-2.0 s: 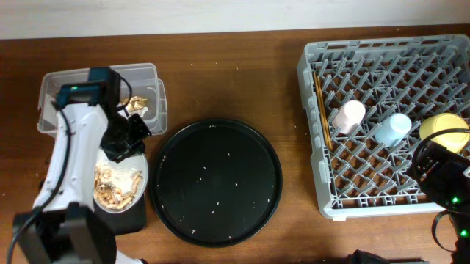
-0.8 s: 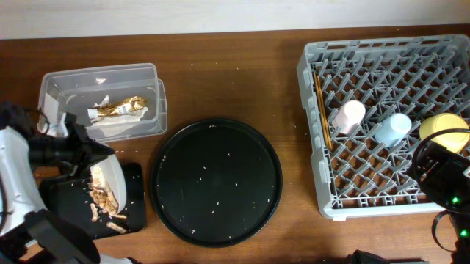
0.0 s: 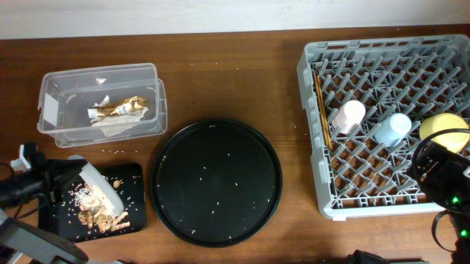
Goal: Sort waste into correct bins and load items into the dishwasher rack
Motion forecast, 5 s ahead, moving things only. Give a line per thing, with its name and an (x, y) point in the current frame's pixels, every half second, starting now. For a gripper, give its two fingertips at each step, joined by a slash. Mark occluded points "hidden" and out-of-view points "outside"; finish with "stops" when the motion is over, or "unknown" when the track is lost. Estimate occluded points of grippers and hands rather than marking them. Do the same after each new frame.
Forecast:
grey plate: (96, 186) (84, 188) (81, 188) (82, 192) (119, 188) (157, 183) (191, 180) (209, 183) (217, 185) stops
robot's left gripper: (88, 162)/(88, 162) (67, 168)/(67, 168) (62, 169)/(62, 169) (59, 173)/(59, 173) (95, 165)/(95, 165) (162, 165)/(162, 165) (211, 169)/(211, 169) (237, 178)/(237, 178) (220, 183)/(250, 182) (110, 162)/(148, 138) (89, 171)/(124, 141)
robot's right gripper: (425, 144)/outside (425, 144)/outside (425, 144)/outside (425, 144)/outside (426, 144)/outside (425, 144)/outside (425, 144)/outside (426, 144)/outside (426, 144)/outside (426, 144)/outside (385, 137)/(418, 160)

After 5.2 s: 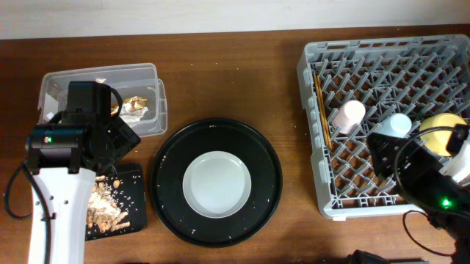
grey plate: (217, 184) (217, 184) (217, 184) (217, 184) (217, 184) (217, 184) (217, 184) (218, 185) (251, 138) (315, 81) (346, 68)
robot's right gripper: (367, 137)/(393, 155) (343, 164)/(364, 179) (337, 160)/(369, 166) (261, 164)/(290, 159) (250, 174)/(269, 171) (240, 180)/(259, 176) (246, 180)/(253, 179) (248, 180)/(249, 180) (273, 143)/(273, 143) (368, 82)/(369, 83) (381, 71)/(382, 71)

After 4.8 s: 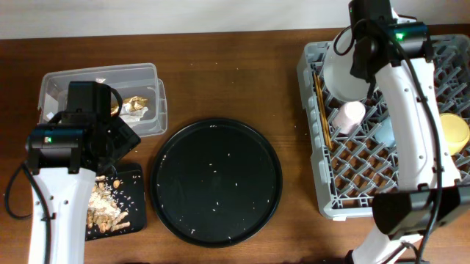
grey plate: (347, 67) (343, 70) (339, 75) (335, 73) (331, 71) (328, 69) stops
robot's right gripper: (387, 71)/(387, 71) (376, 70)/(377, 71) (369, 73)/(369, 73) (338, 74)/(361, 74) (352, 100)/(404, 112) (347, 177)/(395, 186) (341, 177)/(388, 186) (339, 176)/(377, 180) (325, 163)/(360, 157) (324, 156)/(358, 151) (316, 163)/(353, 156)

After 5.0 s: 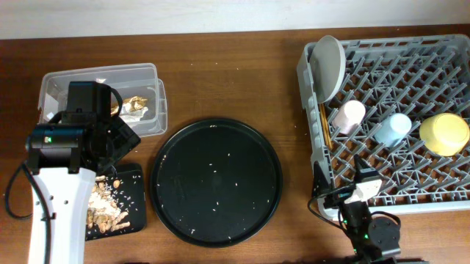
robot's left gripper: (89, 171)/(124, 141) (88, 171)/(124, 141) (89, 171)/(124, 141) (89, 171)/(124, 141) (88, 172)/(124, 142) (97, 186)/(132, 157) (129, 193)/(163, 180) (138, 181)/(170, 172) (144, 172)/(177, 172) (127, 168)/(164, 167) (116, 170)/(154, 165)

